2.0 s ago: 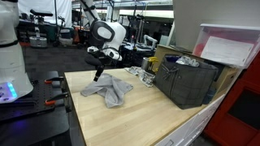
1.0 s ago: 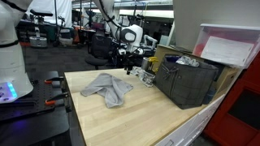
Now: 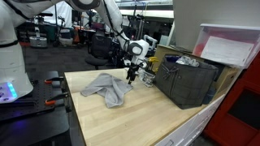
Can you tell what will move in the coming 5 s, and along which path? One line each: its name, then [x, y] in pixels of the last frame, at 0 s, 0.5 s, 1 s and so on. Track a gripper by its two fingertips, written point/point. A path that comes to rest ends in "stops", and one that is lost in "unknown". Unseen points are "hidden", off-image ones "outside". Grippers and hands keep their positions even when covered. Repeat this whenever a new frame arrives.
gripper: [129, 84]/[127, 79] [126, 86]/[125, 83] [126, 85]/[126, 84] [124, 86]/[123, 84] [122, 85]/[122, 84] [124, 85]/[124, 84] [138, 78]/[138, 77] [142, 74]/[140, 71] [131, 82]/[129, 77] [111, 88]/[113, 83] [102, 92]/[105, 88]

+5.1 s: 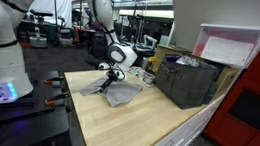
gray towel: [113, 89] [112, 90] [111, 90] [111, 91] [110, 92] [109, 92] [108, 93] [107, 93] [106, 96] stops
gripper: [101, 92]/[104, 89] [101, 90]/[101, 90] [91, 93]/[91, 93] [85, 93]/[87, 93] [92, 92]/[98, 91] [104, 95]/[110, 91] [103, 103]/[109, 96] [101, 108]/[105, 102] [104, 110]/[105, 109] [113, 104]/[115, 101] [128, 80]/[127, 76]

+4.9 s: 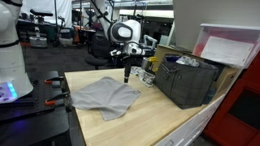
gray towel: [106, 97] [106, 97] [106, 97] [106, 97] [106, 97] [106, 97] [106, 97] [106, 97] [106, 97] [110, 93] [113, 90]
gripper: [126, 83]/[127, 79] [130, 73]/[126, 69] [128, 81]/[123, 77] [125, 82]/[121, 78] [122, 86]/[119, 82] [125, 80]/[124, 80] [126, 78]/[125, 78] [121, 85]/[120, 82] [121, 84]/[120, 84] [125, 77]/[124, 76] [130, 70]/[128, 68]

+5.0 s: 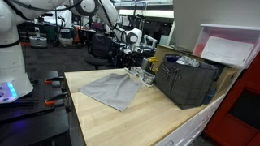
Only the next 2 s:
gripper: [130, 70]/[128, 68] [137, 69]/[132, 66] [137, 62]/[130, 60] [128, 50]/[121, 49] [121, 40]/[114, 40]

